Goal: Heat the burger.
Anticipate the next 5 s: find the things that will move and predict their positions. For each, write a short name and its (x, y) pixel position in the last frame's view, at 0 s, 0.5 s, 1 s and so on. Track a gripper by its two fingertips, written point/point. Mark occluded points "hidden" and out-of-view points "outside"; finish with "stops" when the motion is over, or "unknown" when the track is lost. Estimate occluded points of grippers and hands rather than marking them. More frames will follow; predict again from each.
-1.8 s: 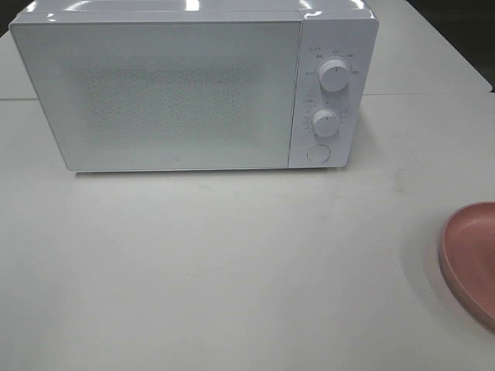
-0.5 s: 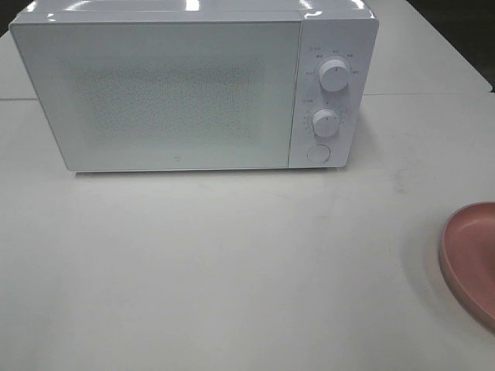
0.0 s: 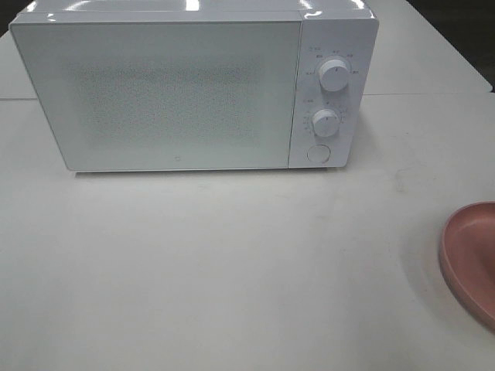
black gripper: outside outside (464, 145)/(472, 143) (408, 167)/(417, 166) (359, 177)/(368, 175) (339, 184)/(348, 182) (349, 178)/(355, 180) (360, 177)/(361, 172) (364, 187)/(364, 180) (341, 187)/(341, 180) (325, 169)/(325, 162)

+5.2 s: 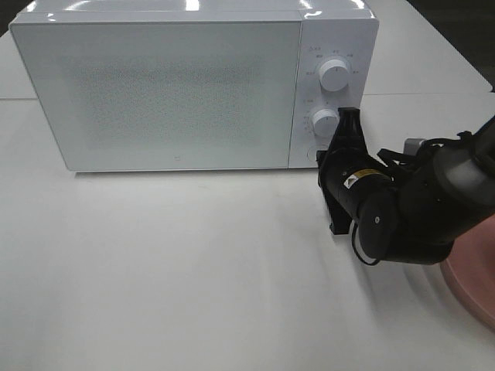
white microwave door: (166, 94) (166, 94) (166, 94) (166, 94) (154, 111) (134, 139) (116, 162) (109, 167) stops
black gripper: (323, 161)/(323, 155) (320, 154)/(320, 148) (319, 161)/(319, 155) (317, 157)/(317, 152) (316, 156)/(316, 151) (316, 156)/(316, 150) (317, 154)/(317, 149) (318, 149)/(318, 143) (325, 164)/(326, 157) (322, 193)/(326, 194) (328, 239)/(335, 239)

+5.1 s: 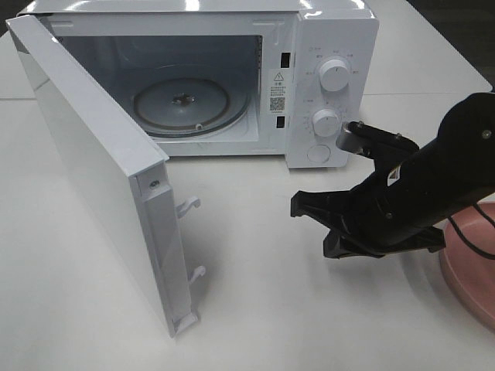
pink plate: (481, 263) (481, 263) (481, 263) (481, 263) (481, 263) (481, 263) (481, 263) (482, 263) (488, 262) (489, 257) (492, 247)
black gripper: (330, 249)/(337, 249) (373, 272)/(381, 271) (424, 263)/(433, 260) (462, 251)/(484, 247) (430, 262)/(493, 250) (413, 277)/(486, 264) (422, 281)/(471, 271) (442, 281)/(459, 275) (453, 284)/(463, 276) (452, 283)/(465, 274) (455, 278)/(469, 268)

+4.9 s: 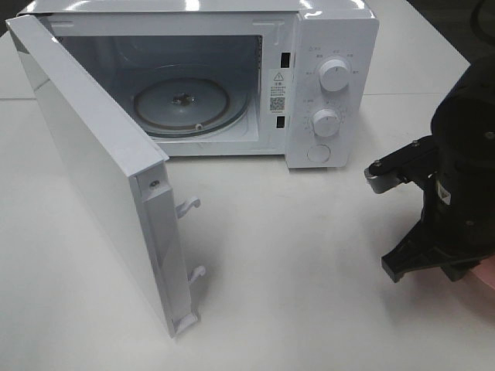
pink plate: (492, 247) (490, 243) (473, 242) (443, 241) (397, 226) (359, 217) (321, 211) (313, 207) (302, 201) (277, 184) (245, 167)
burger: hidden hidden hidden (457, 198) (397, 183) (351, 174) (305, 167) (297, 166) (287, 161) (265, 146) (235, 132)
black gripper: (455, 279)/(469, 269) (458, 274)/(469, 265) (459, 293)/(466, 282) (448, 300)/(452, 287) (420, 282)/(422, 269) (392, 265)/(396, 252) (369, 249)/(374, 236) (369, 240)/(374, 227) (366, 228)/(370, 216) (340, 208)/(344, 196) (299, 188)/(303, 177)

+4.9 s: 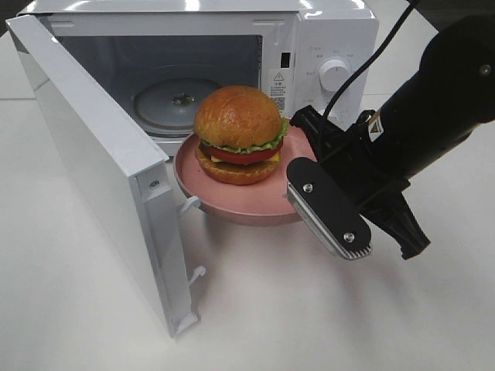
pink plate: (251, 170) (221, 155) (212, 145) (202, 135) (192, 125) (187, 116) (189, 110) (191, 103) (190, 100) stops
burger: (240, 135) (213, 119) (206, 112) (195, 105) (184, 97) (179, 90) (182, 83) (185, 77) (185, 73) stops
black gripper: (307, 192)/(311, 180) (268, 175)/(272, 164) (254, 166)/(258, 155) (239, 157)/(242, 146) (224, 147)/(227, 138) (214, 139)/(217, 130) (213, 133)/(215, 124) (211, 127)/(213, 118) (207, 125)/(208, 113) (210, 145)/(211, 113) (226, 165)/(228, 117)

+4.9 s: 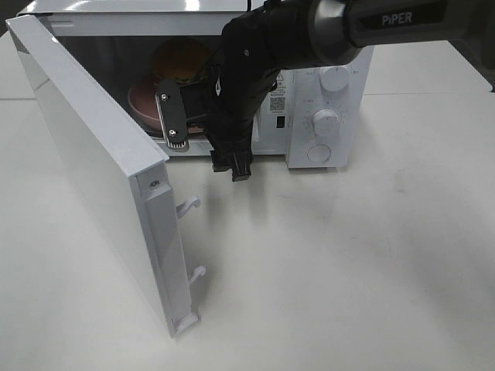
black gripper: (221, 166)/(223, 117) (244, 162)/(247, 115) (268, 158)/(272, 111) (301, 174)/(318, 129) (381, 213)/(404, 166) outside outside outside outside outside outside

